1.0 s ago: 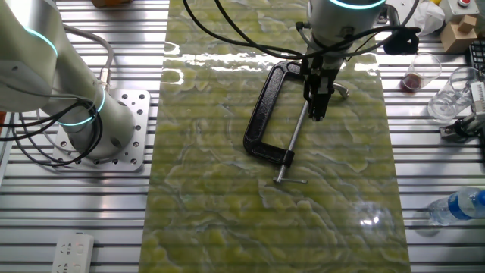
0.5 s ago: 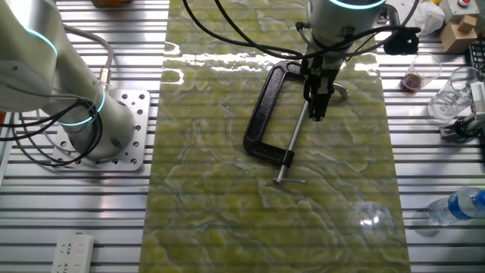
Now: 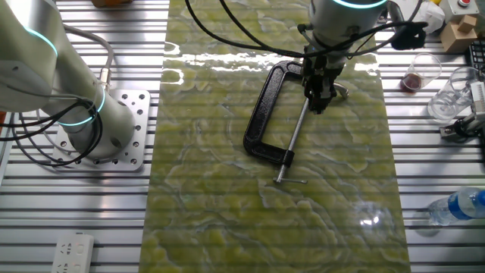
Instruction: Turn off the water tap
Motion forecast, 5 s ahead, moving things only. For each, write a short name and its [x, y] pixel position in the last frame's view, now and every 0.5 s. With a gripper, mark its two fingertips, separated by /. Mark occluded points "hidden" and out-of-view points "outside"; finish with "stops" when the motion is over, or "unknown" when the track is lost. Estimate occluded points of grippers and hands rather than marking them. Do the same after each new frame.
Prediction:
gripper: [307, 84]/[313, 112] [311, 93]/[311, 95] [327, 77]/[327, 77] [336, 67]/[336, 67] [336, 59]/[336, 59] [335, 62]/[335, 62] [334, 61]/[334, 61] stops

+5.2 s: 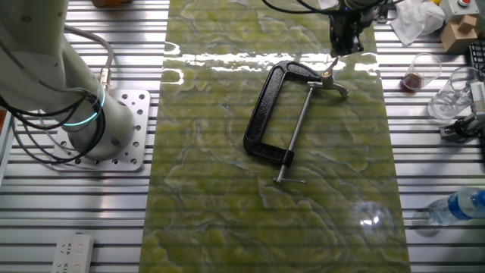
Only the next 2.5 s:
gripper: [335, 58]/[335, 58] [338, 61]/[338, 61] [342, 67]/[342, 67] [345, 72]/[345, 72] [346, 76]/[346, 76] [347, 66]/[347, 66]

